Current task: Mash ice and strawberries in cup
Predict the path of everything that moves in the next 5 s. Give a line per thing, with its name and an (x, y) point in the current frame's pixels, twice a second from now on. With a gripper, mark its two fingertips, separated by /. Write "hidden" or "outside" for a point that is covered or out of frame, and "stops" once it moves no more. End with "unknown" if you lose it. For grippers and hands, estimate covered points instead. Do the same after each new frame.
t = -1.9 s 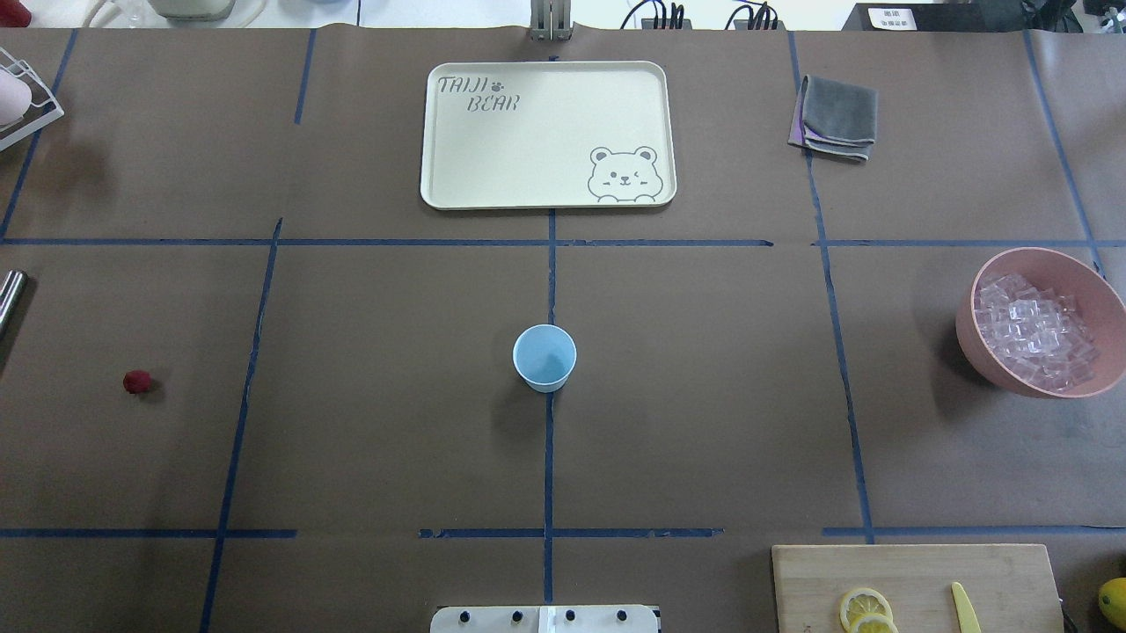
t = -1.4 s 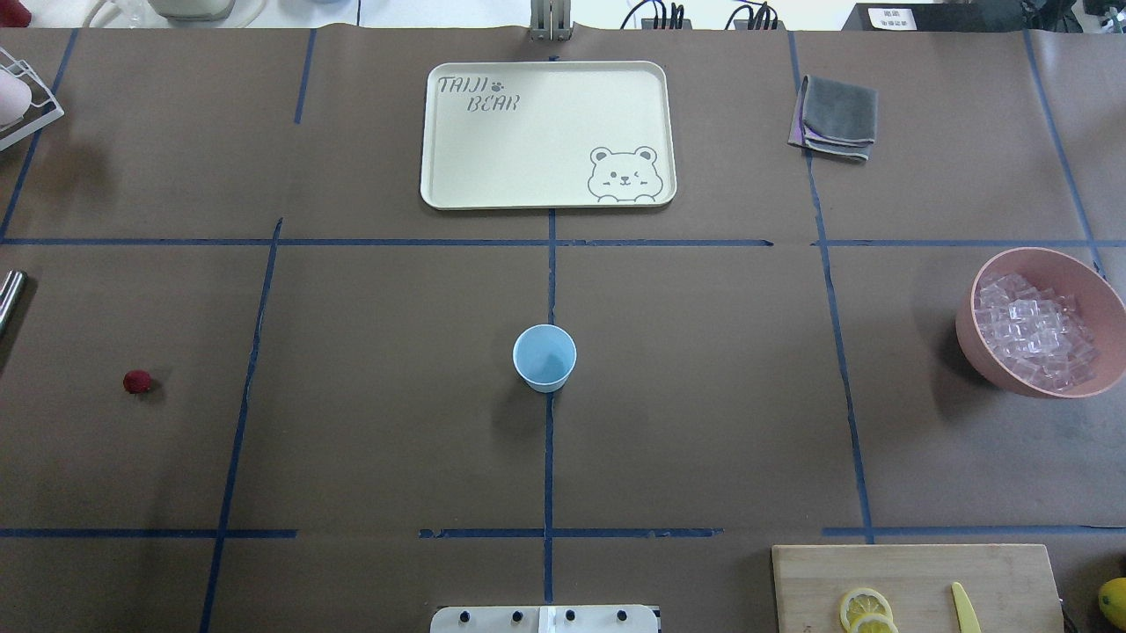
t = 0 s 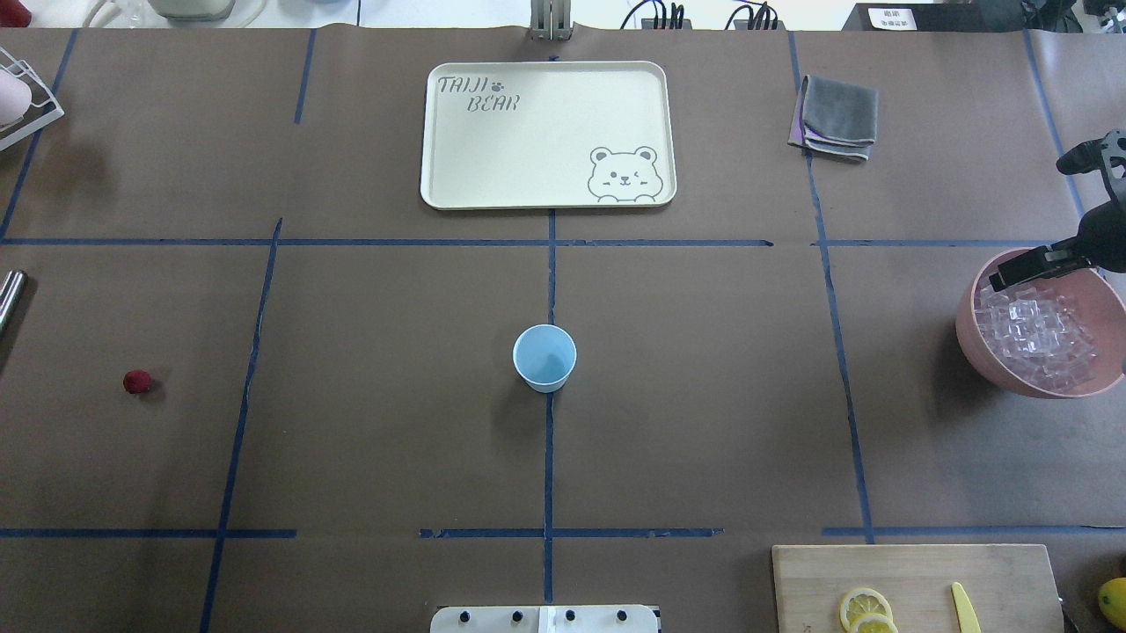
clear ice cube: (1010, 318) (1010, 318) (1010, 318) (1010, 318) (1016, 299) (955, 266) (839, 230) (725, 244) (588, 307) hidden hidden
robot's right gripper: (994, 285)/(1050, 272) (992, 303)/(1042, 290) (996, 313)/(1037, 303) (1010, 316)/(1027, 312) (1021, 291)/(1038, 287) (984, 229)/(1003, 225) (839, 208)/(858, 201) (701, 248)/(722, 242) (574, 306)/(596, 303) (532, 343)/(553, 341) (521, 355)/(566, 351)

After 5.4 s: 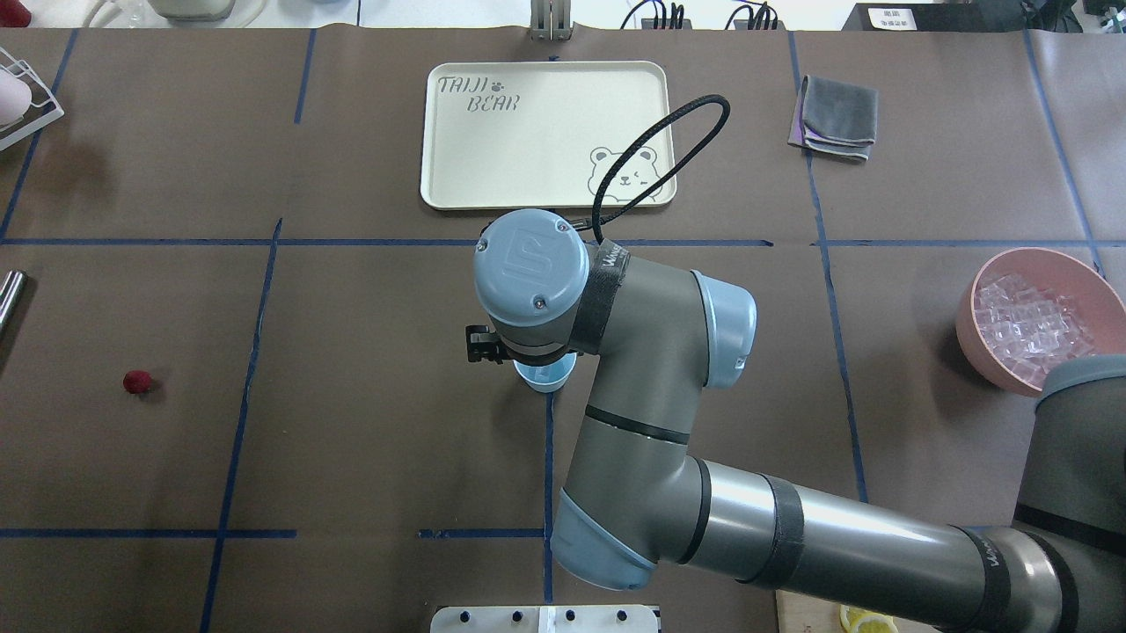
robot's right gripper: (505, 352)/(578, 345) (569, 300)/(643, 295) (768, 261)/(843, 252) (954, 271)/(1029, 259) (1020, 316)/(1089, 304) (1032, 330)/(1090, 322) (1019, 329)/(1073, 323) (1015, 339)/(1065, 332) (1024, 350)/(1070, 344) (1032, 351)/(1061, 348) (1032, 344)/(1051, 341)

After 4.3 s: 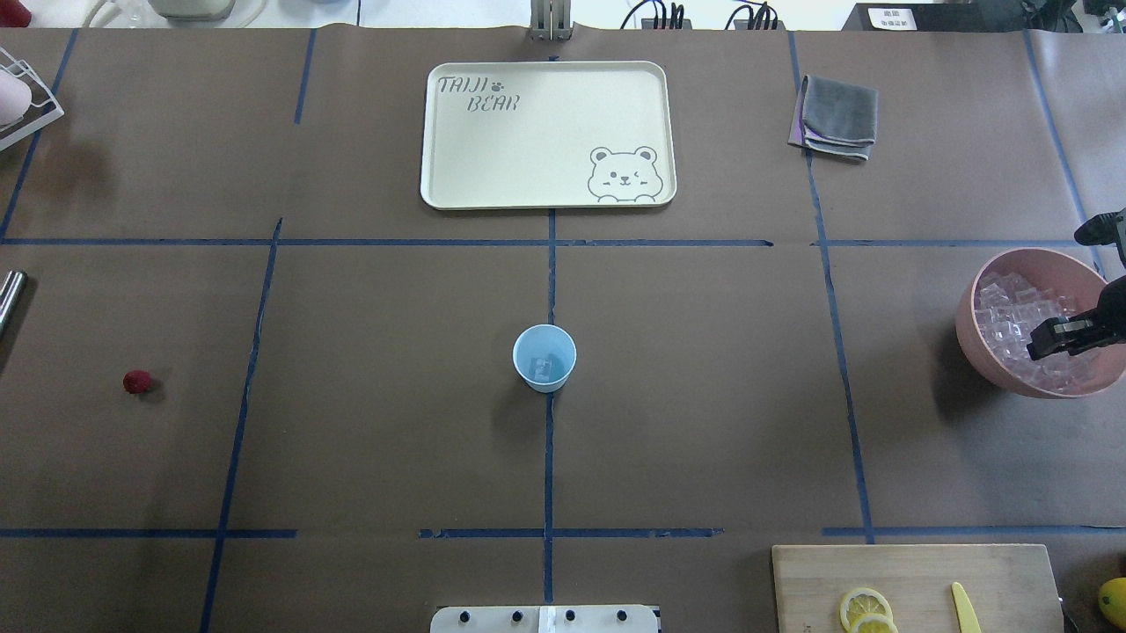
clear ice cube: (1033, 352) (1029, 340) (1019, 324) (890, 269) (700, 274) hidden hidden hidden (547, 362) stops
robot's right gripper: (1028, 352)/(1071, 347) (1033, 348)/(1052, 345) (1021, 327)/(1041, 324) (895, 267)/(915, 264) (690, 283)/(712, 283) (554, 327)/(576, 328) (531, 351)/(554, 352) (505, 346)/(572, 349) (566, 296)/(640, 299) (786, 279)/(861, 269) (981, 282)/(1055, 260)

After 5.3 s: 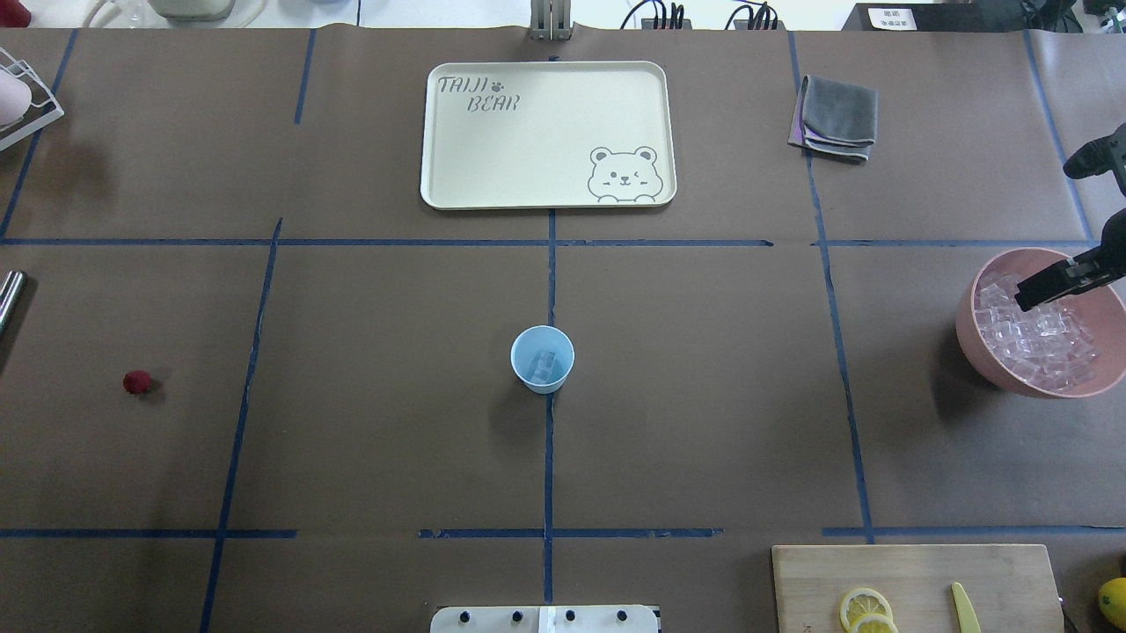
clear ice cube: (1027, 331) (1027, 331) (1027, 331) (1027, 331) (1027, 331) (1026, 318) (1024, 303) (969, 276) (788, 271) (617, 305) (554, 343)
robot's right gripper: (1020, 301)/(1092, 278) (1039, 325)/(1105, 305) (1038, 326)/(1101, 311) (1032, 324)/(1087, 310) (1027, 329)/(1073, 317) (1031, 332)/(1064, 323) (1040, 328)/(1057, 324) (982, 268)/(1000, 263) (779, 266)/(797, 265) (600, 300)/(619, 300) (530, 338)/(551, 338)

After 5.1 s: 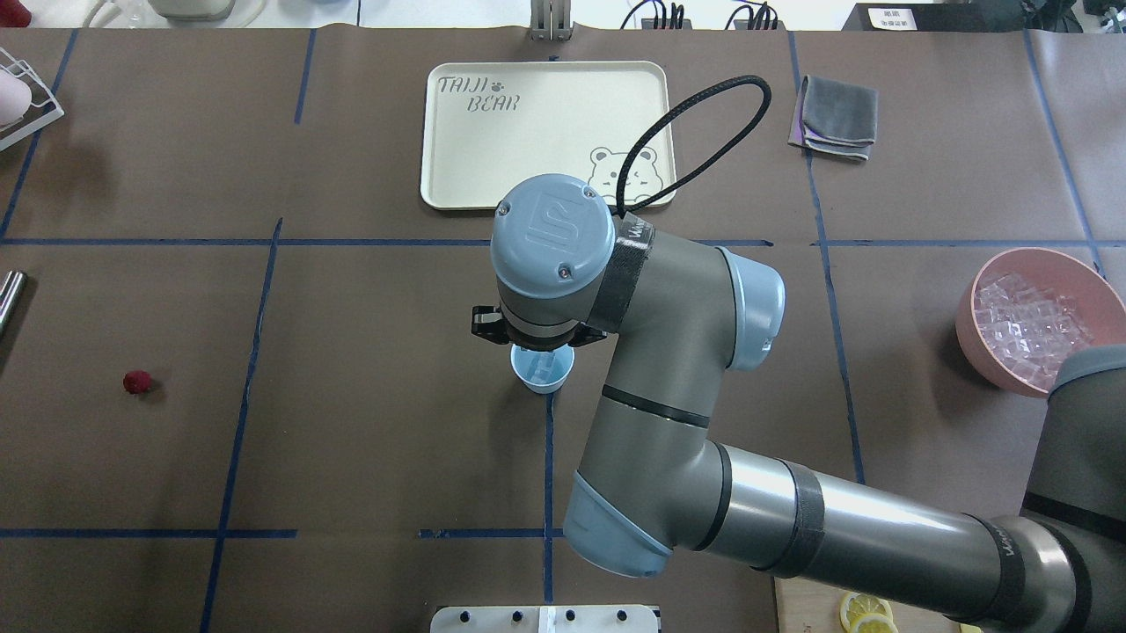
robot's left gripper: outside outside outside outside outside outside outside outside outside/(28, 265) (86, 313)/(149, 325) (109, 344)/(171, 355)
robot's right gripper: (527, 340)/(550, 341) (508, 342)/(568, 344) (544, 281)/(619, 284) (747, 179)/(818, 172) (1044, 178)/(1107, 157) outside outside outside outside stops

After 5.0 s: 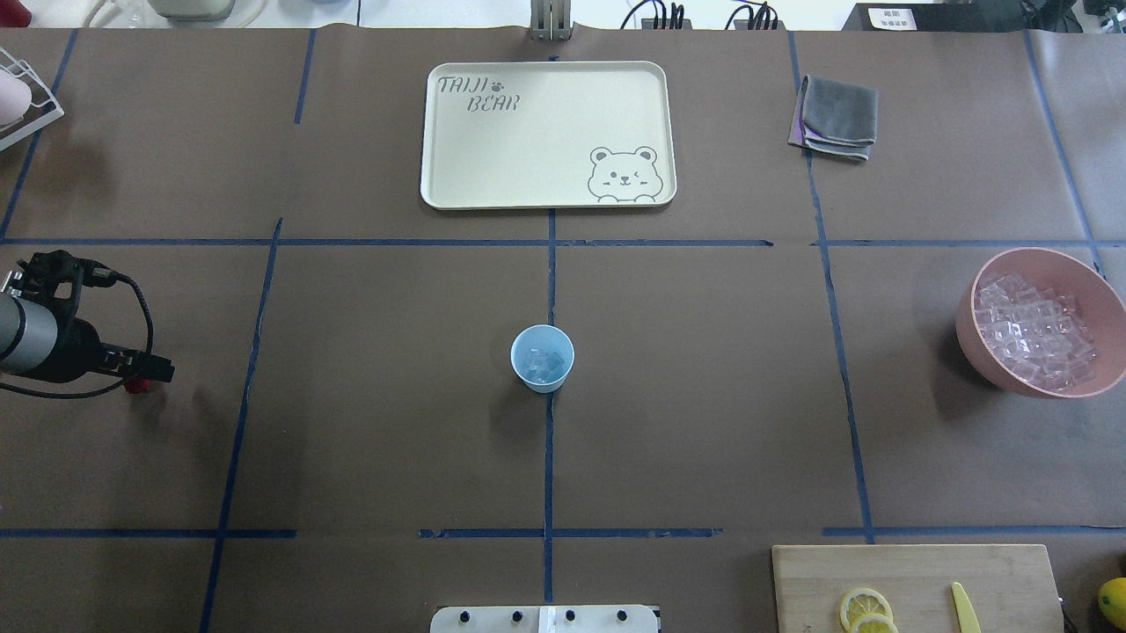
red strawberry: (137, 382) (137, 382) (140, 379) (169, 361) (285, 324) (415, 325) (487, 332) (554, 339) (551, 360) (549, 373) (549, 373)
robot's left gripper: (110, 344)/(171, 355) (105, 352)/(164, 363) (134, 355)/(155, 359) (163, 331)/(185, 335) (262, 289)/(289, 292) (427, 307)/(455, 307) (519, 321)/(546, 320) (541, 323)/(568, 321) (503, 321)/(579, 318) (318, 243)/(393, 259) (10, 137)/(78, 164)

